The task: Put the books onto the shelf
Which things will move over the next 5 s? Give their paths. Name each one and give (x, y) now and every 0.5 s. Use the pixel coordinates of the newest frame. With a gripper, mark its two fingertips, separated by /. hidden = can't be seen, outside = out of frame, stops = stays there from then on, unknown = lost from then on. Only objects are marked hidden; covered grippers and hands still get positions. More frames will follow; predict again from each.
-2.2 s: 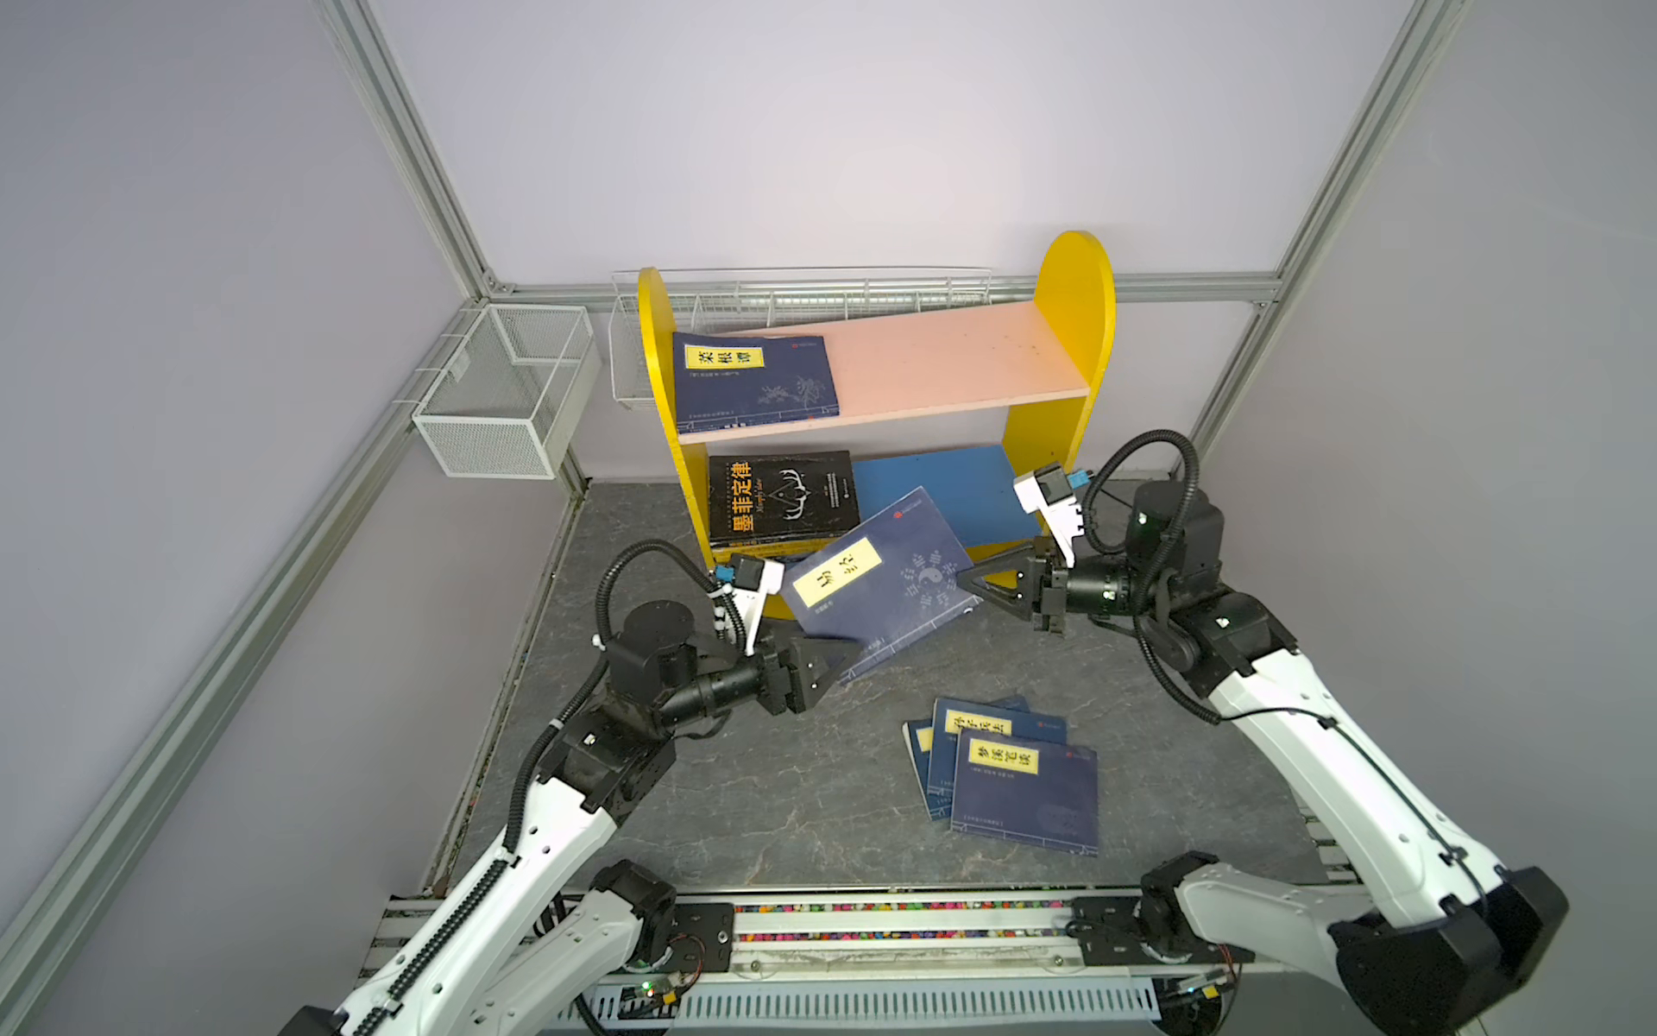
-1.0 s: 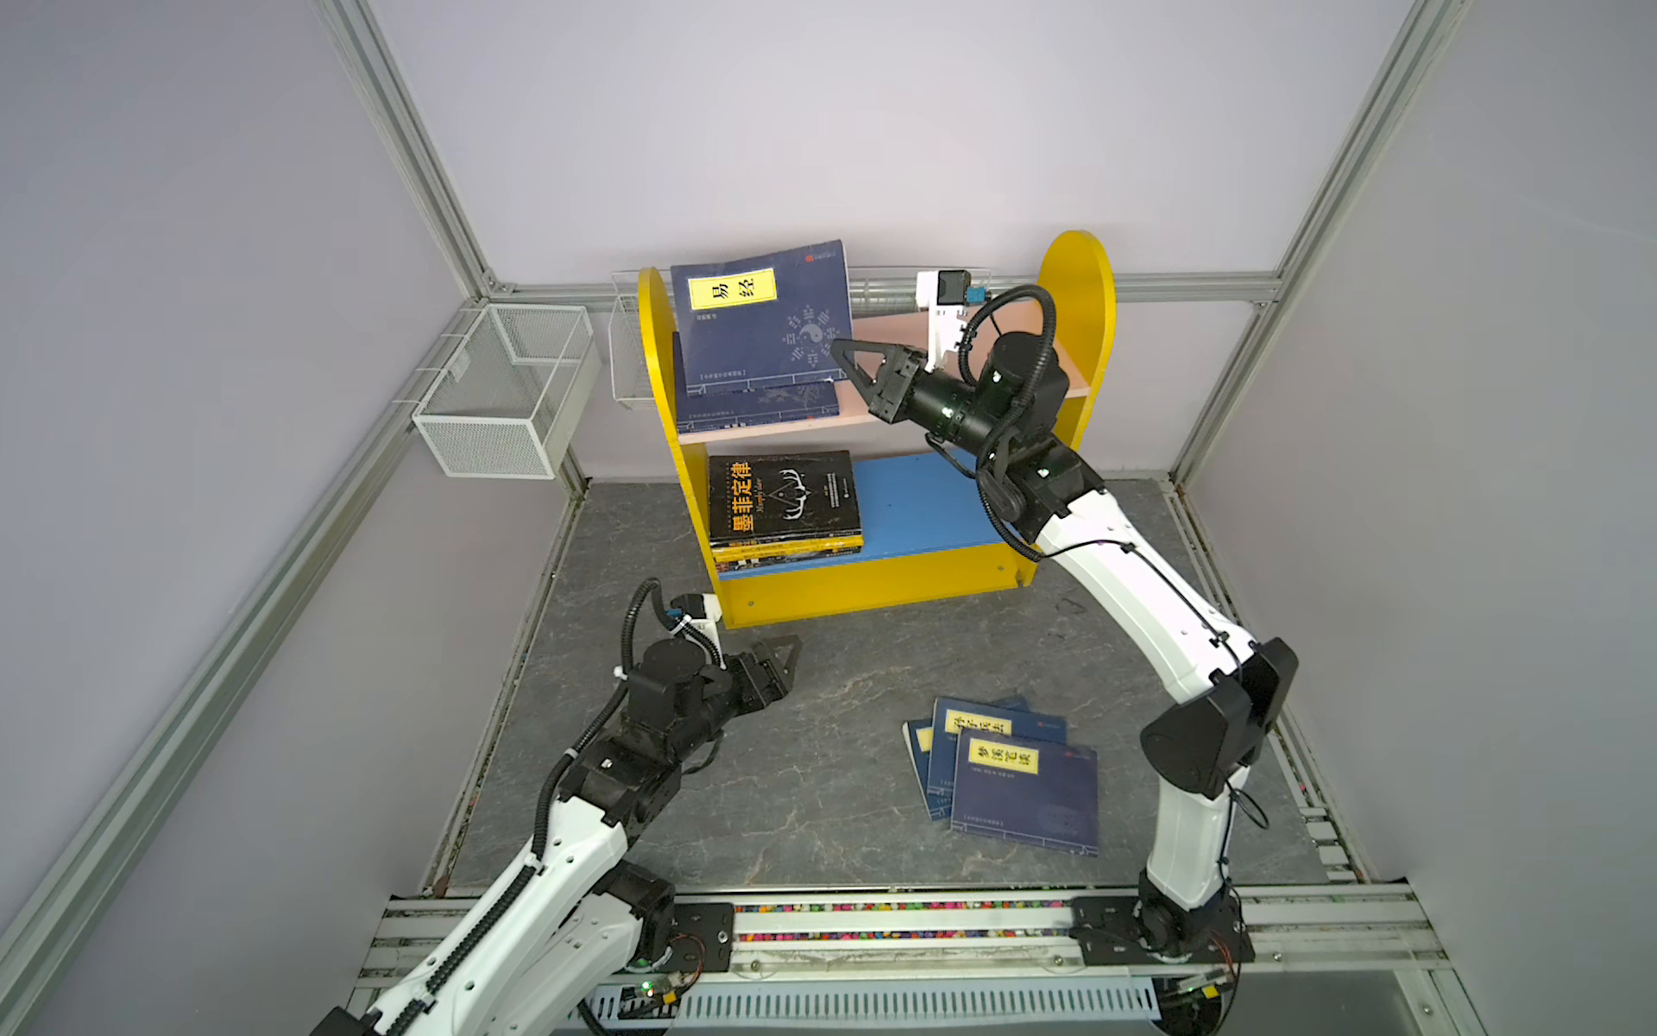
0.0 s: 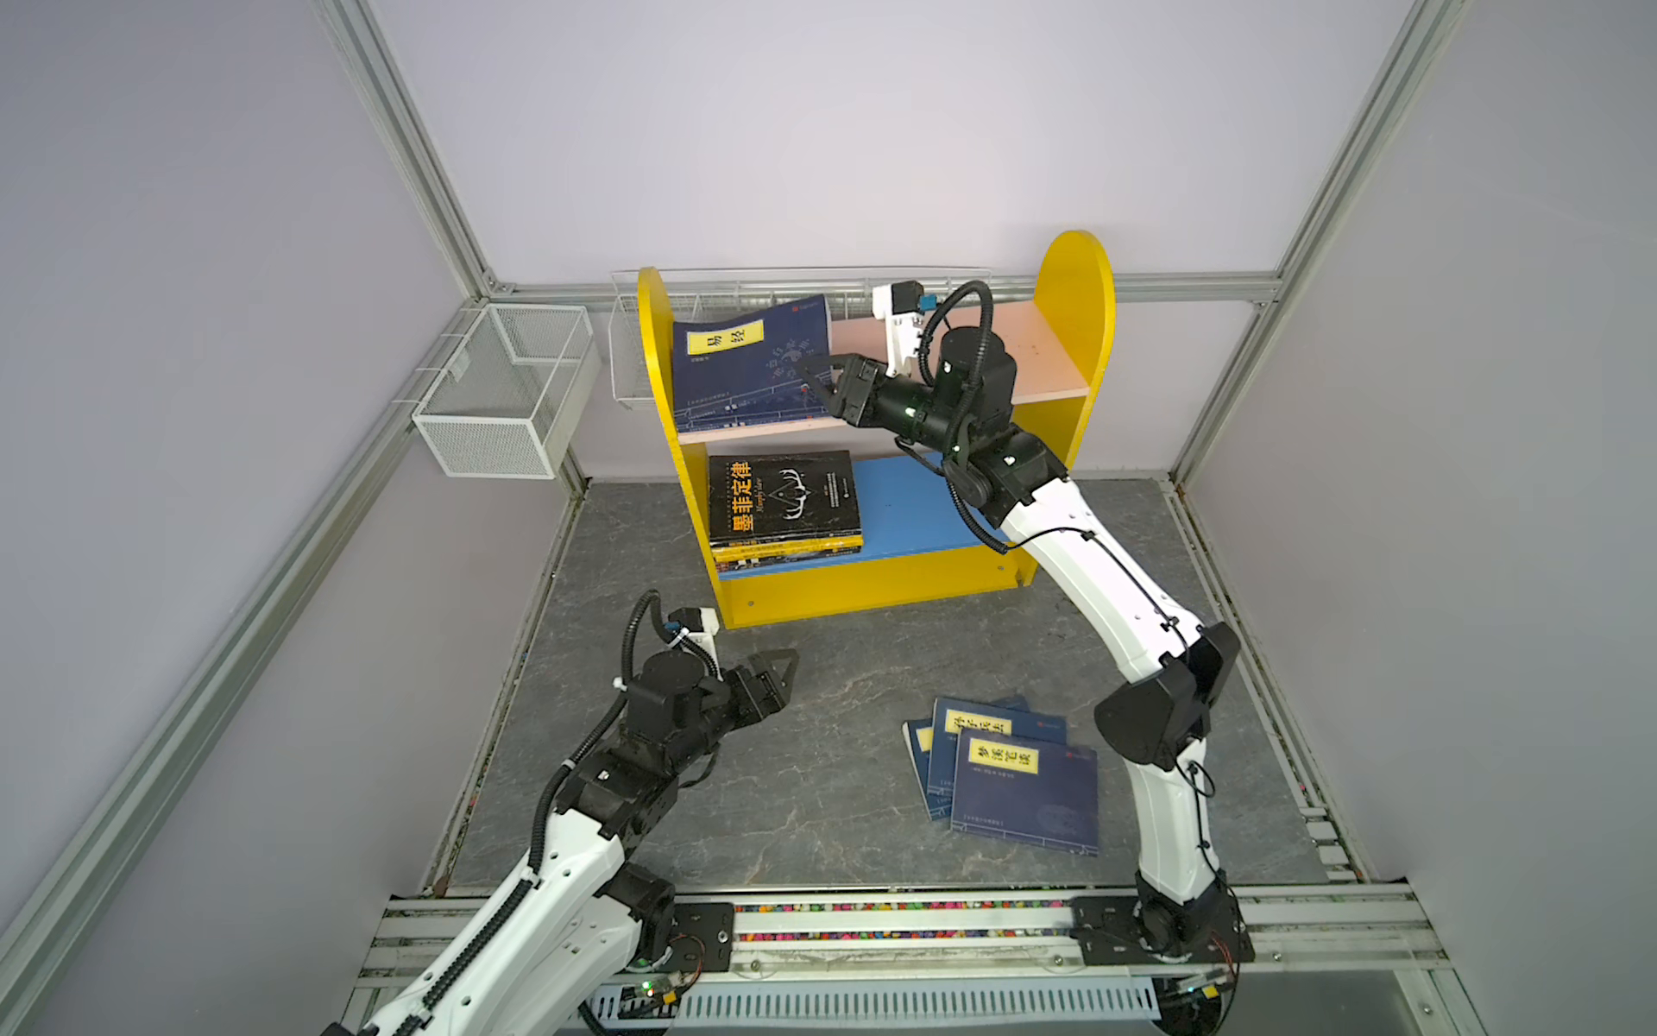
robot's right gripper: (797, 363)/(813, 366) (778, 382)/(833, 375) (790, 393)/(851, 376) (759, 402)/(822, 381) (768, 414)/(830, 384) (774, 425)/(833, 390) (804, 411)/(861, 375) (807, 436)/(852, 392) (807, 443)/(849, 397) (795, 432)/(838, 384) (791, 425)/(834, 378)

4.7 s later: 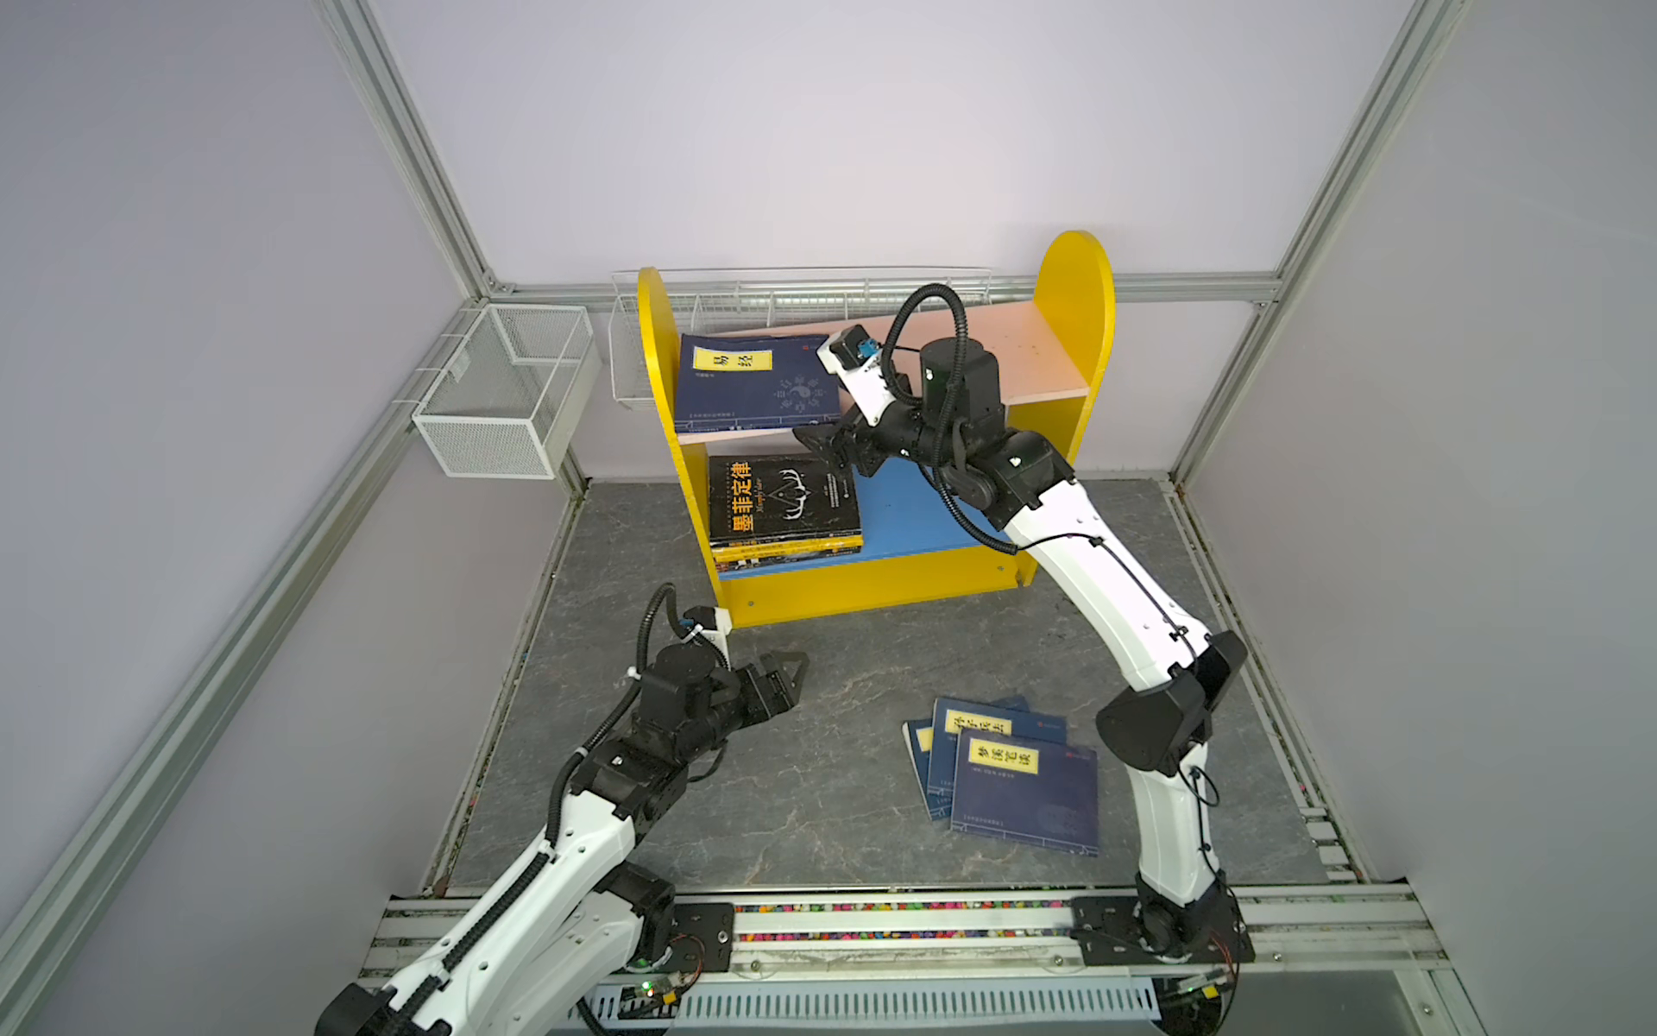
robot's left gripper: (758, 676)/(804, 659) (758, 677)/(805, 660) (759, 679)/(806, 661) (759, 679)/(806, 661) (759, 679)/(806, 661) (754, 677)/(802, 661) (752, 677)/(800, 661) (742, 682)/(792, 667) (719, 692)/(773, 677) stops
robot's right gripper: (795, 431)/(838, 383) (787, 419)/(831, 373) (784, 416)/(828, 372) (776, 408)/(831, 368) (772, 407)/(825, 369) (784, 415)/(835, 376) (841, 383)/(893, 366) (822, 358)/(874, 368) (784, 363)/(829, 380) (781, 387)/(822, 394) (824, 386)/(827, 387)

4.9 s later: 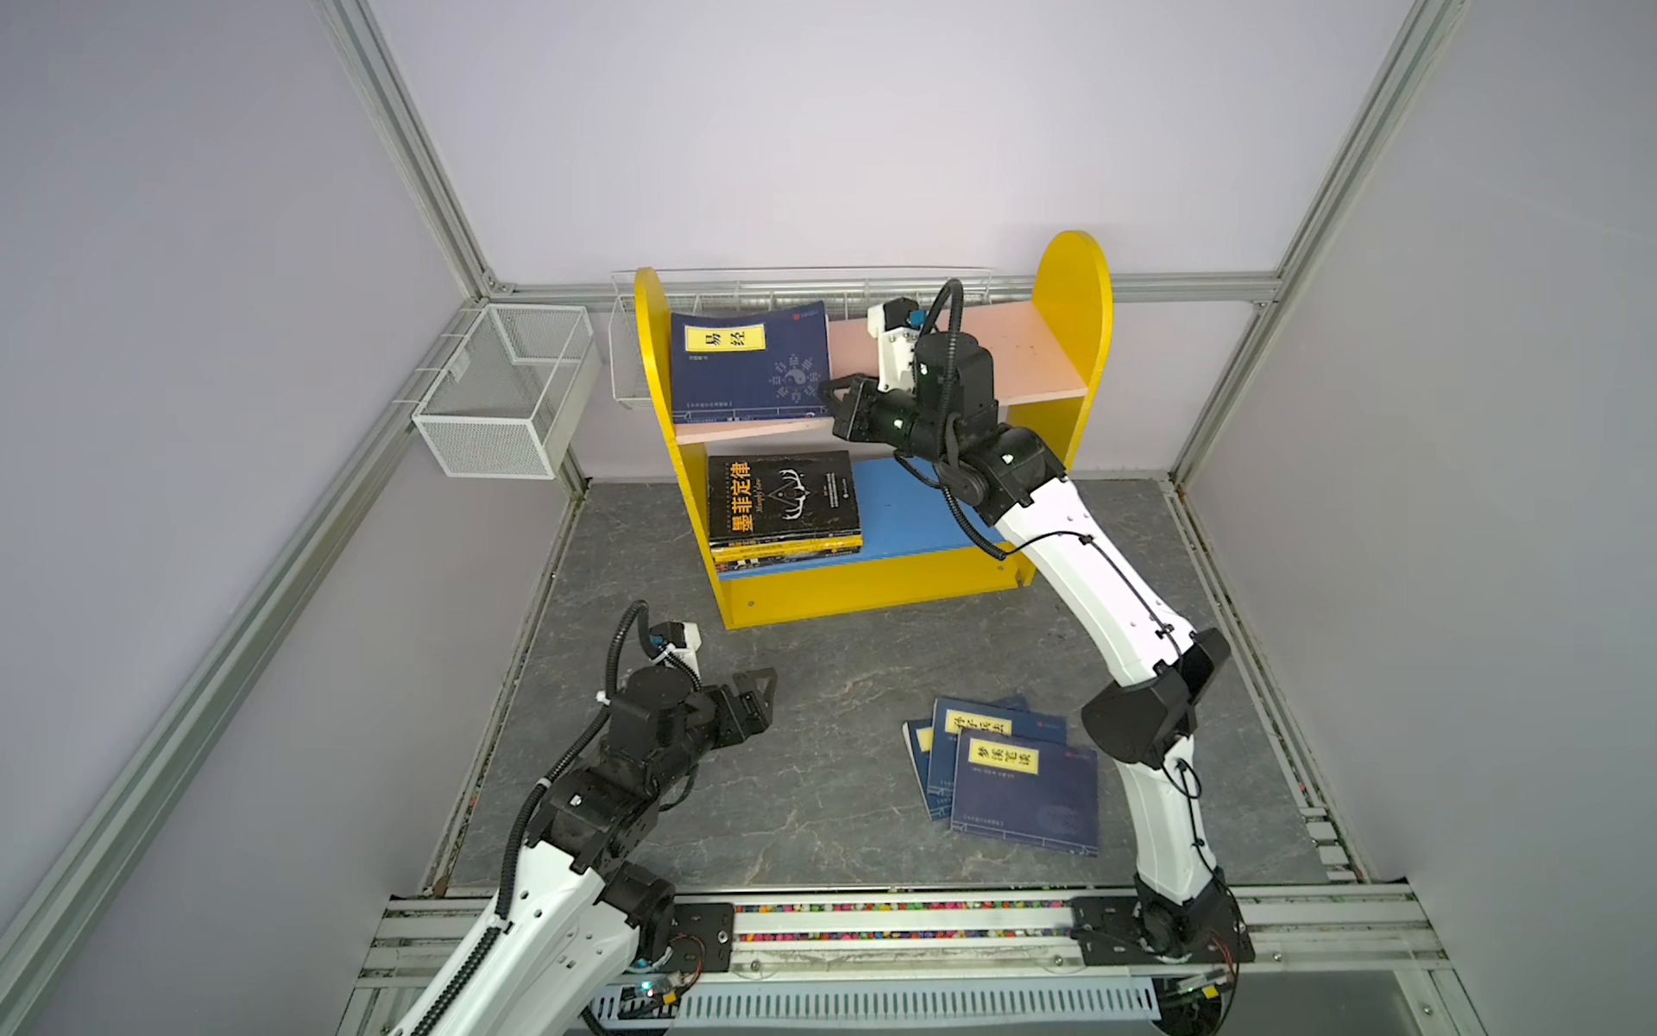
navy book with two-character label: (751, 365) (867, 347) (891, 351) (914, 355) (922, 351) stops
robot's left gripper: (717, 688)/(772, 674) (723, 676)/(777, 661) (727, 672)/(780, 658) (727, 671)/(780, 656) (724, 673)/(776, 657) (723, 659)/(778, 642) (752, 445)/(820, 438) (771, 332)/(846, 326) (729, 346)/(794, 328) (748, 371)/(811, 354) (762, 384)/(824, 366)
robot's right gripper: (819, 389)/(822, 389) (929, 374)/(931, 375) (1000, 380)/(1009, 381) (905, 346)/(965, 330) (785, 387)/(830, 370) (852, 361)/(901, 357) (901, 450)/(948, 433) (914, 512)/(959, 496) (931, 532)/(976, 515) (938, 511)/(987, 491) (862, 392)/(901, 386)

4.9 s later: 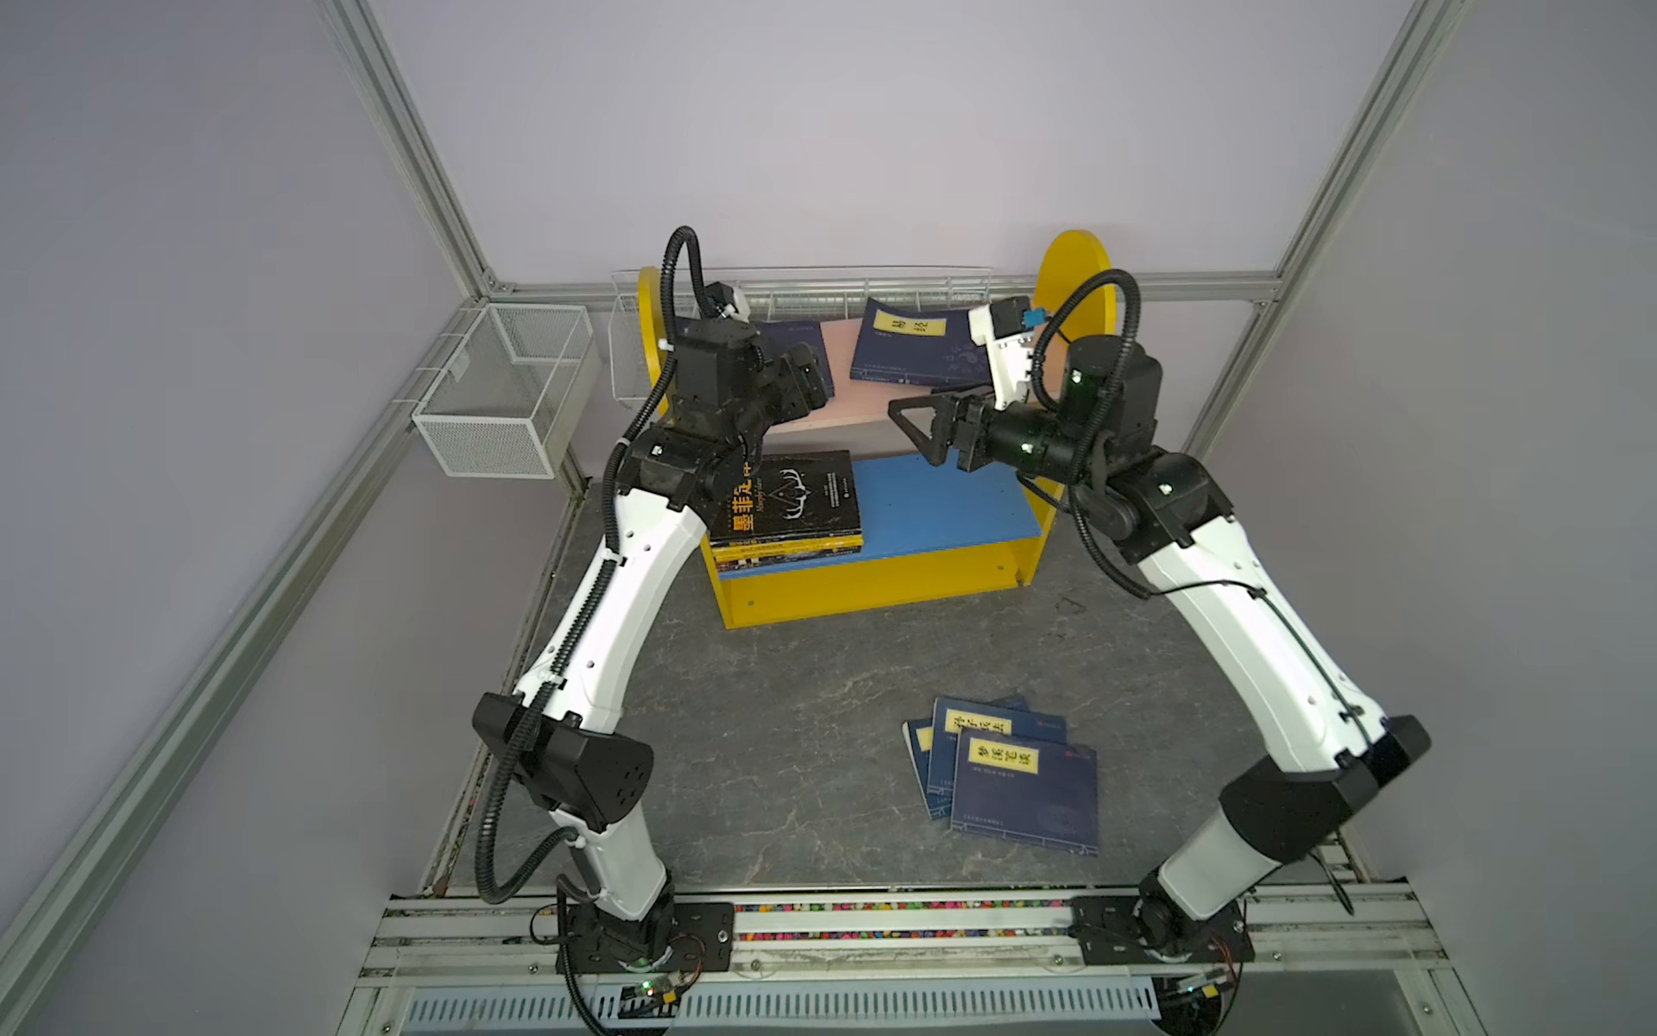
robot's left gripper: (760, 381)/(822, 363) (753, 408)/(816, 388) (711, 537)/(776, 520) (659, 622)/(723, 599) (665, 598)/(734, 580) (724, 376)/(799, 368) (720, 353)/(791, 336) (680, 379)/(752, 353) (711, 366)/(775, 332) (740, 374)/(806, 345) (704, 367)/(774, 340)
robot's right gripper: (891, 407)/(932, 396) (825, 388)/(864, 389) (821, 376)/(858, 389) (790, 359)/(824, 383) (815, 420)/(869, 408) (907, 464)/(967, 446) (934, 496)/(993, 483) (945, 496)/(1005, 483) (954, 501)/(1014, 490) stops

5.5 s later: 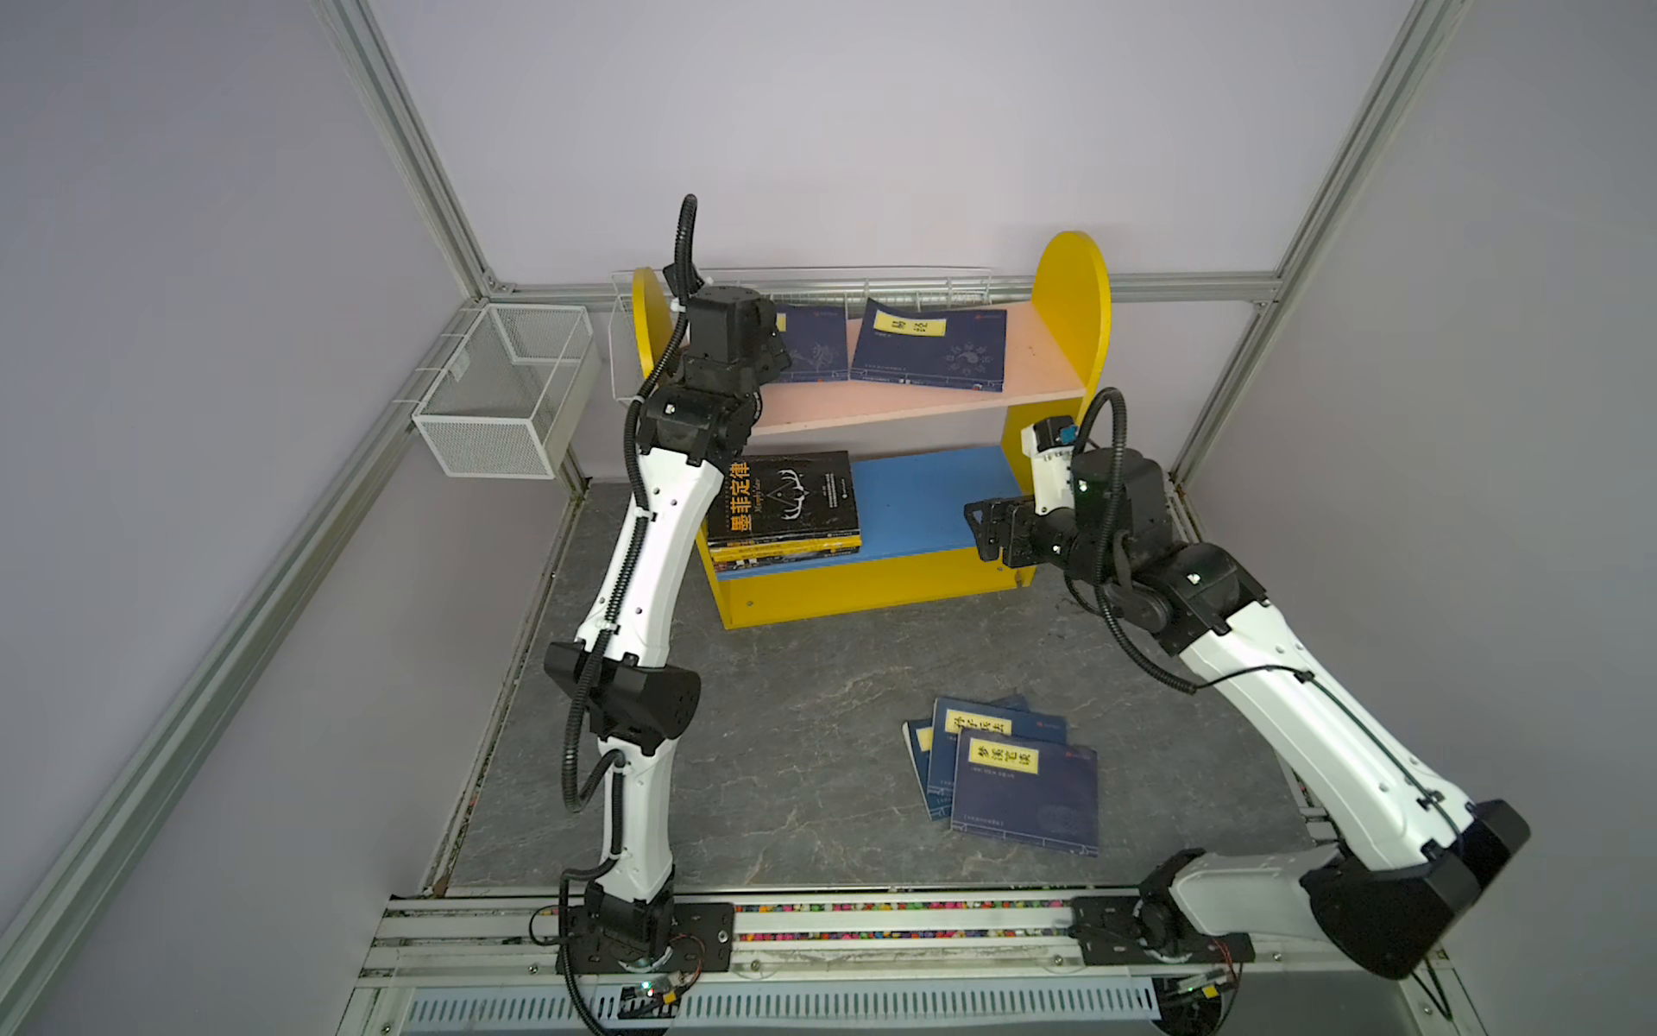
navy book with two-character label: (929, 347) (953, 342) (994, 339) stops
navy book with three-character label: (771, 344) (813, 334) (849, 332) (831, 326) (831, 326) (835, 326) (846, 327) (830, 332) (828, 335) (834, 335) (841, 336)
robot's left gripper: (698, 355)/(763, 328) (736, 344)/(788, 330) (837, 358)/(888, 359) (846, 376)/(901, 375) (724, 351)/(788, 335) (728, 316)/(787, 299) (804, 320)/(849, 315) (885, 392)/(934, 394) (775, 357)/(836, 346) (724, 334)/(781, 314) (771, 321)/(809, 310)
robot's right gripper: (967, 509)/(1026, 501) (968, 510)/(1026, 504) (978, 505)/(1037, 499) (991, 496)/(1052, 493) (987, 502)/(1046, 499) (987, 509)/(1046, 505) (1001, 509)/(1061, 507) stops

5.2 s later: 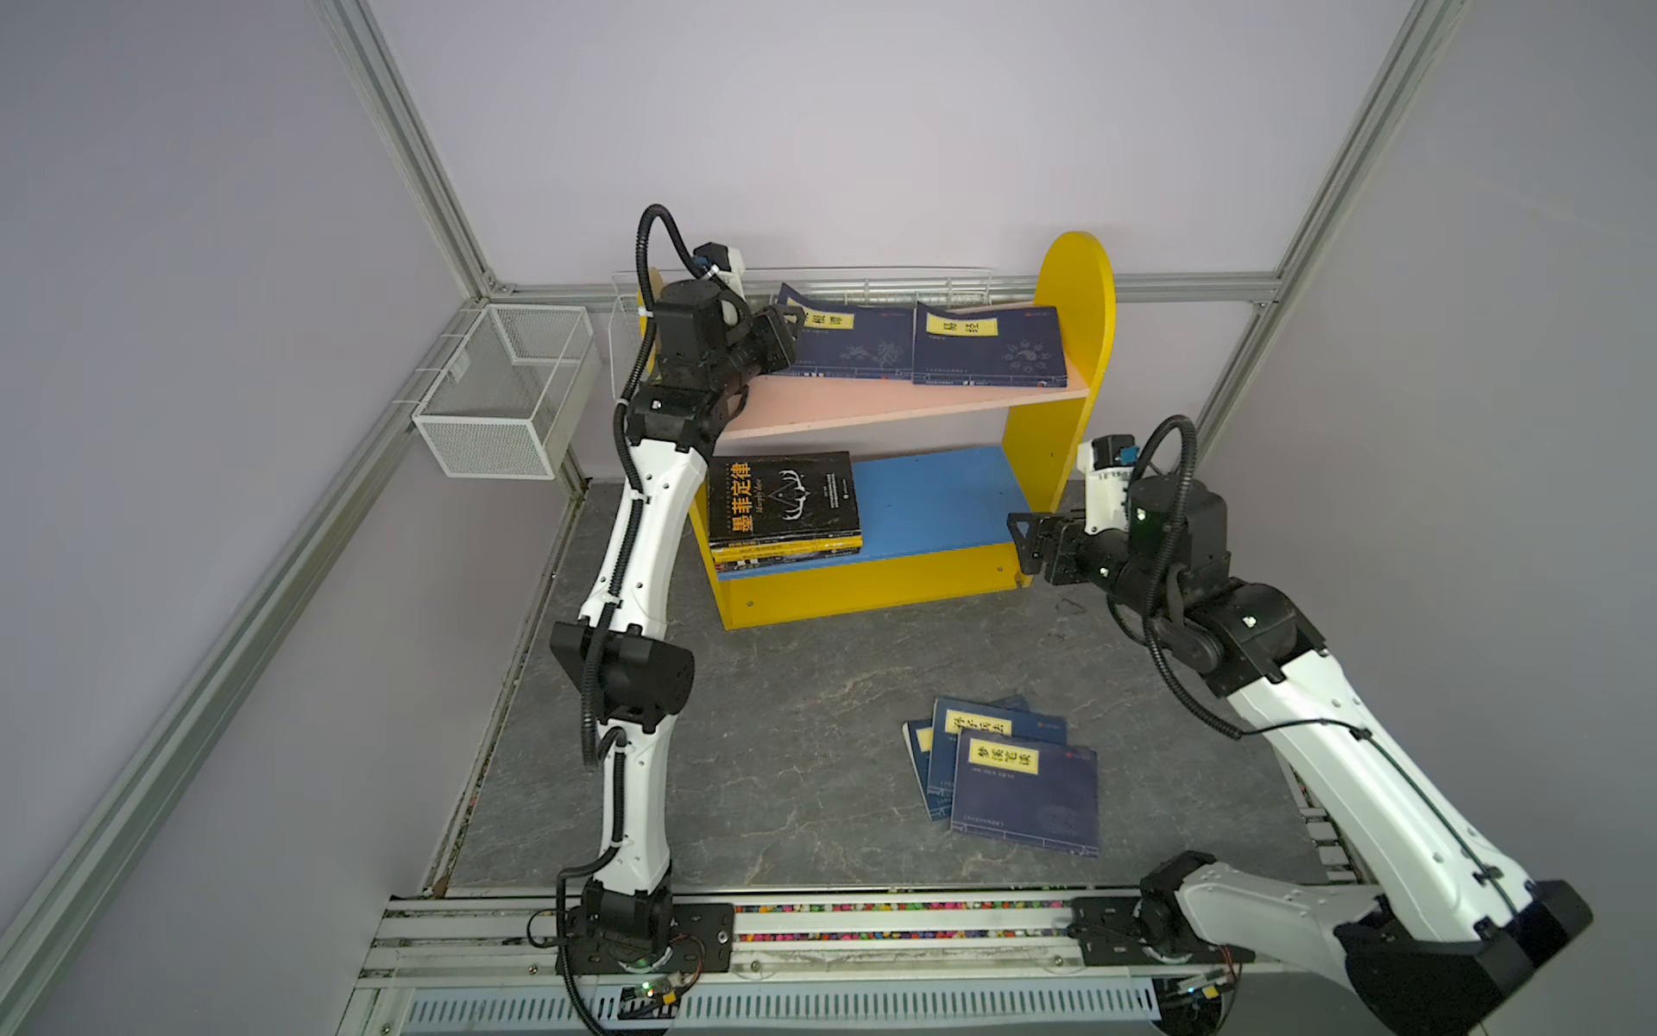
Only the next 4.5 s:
navy book with three-character label: (844, 337) (855, 356) (862, 372) (854, 394) (839, 427) (842, 418) (854, 375) (927, 294) (1012, 268) (1012, 285)
robot's left gripper: (786, 322)/(811, 315) (812, 331)/(815, 331) (804, 362)/(808, 361) (789, 393)/(793, 392) (773, 422)/(776, 420) (779, 421)/(782, 420) (776, 429)/(790, 422) (736, 451)/(779, 432) (734, 470)/(778, 451) (731, 470)/(774, 451)
robot's right gripper: (1010, 517)/(1070, 514) (1010, 520)/(1070, 517) (1034, 477)/(1096, 476) (981, 493)/(1028, 492) (872, 486)/(903, 496) (858, 455)/(872, 466) (856, 423)/(859, 425) (976, 298)/(978, 301) (1027, 312)/(1028, 317) (1025, 329)/(1026, 335)

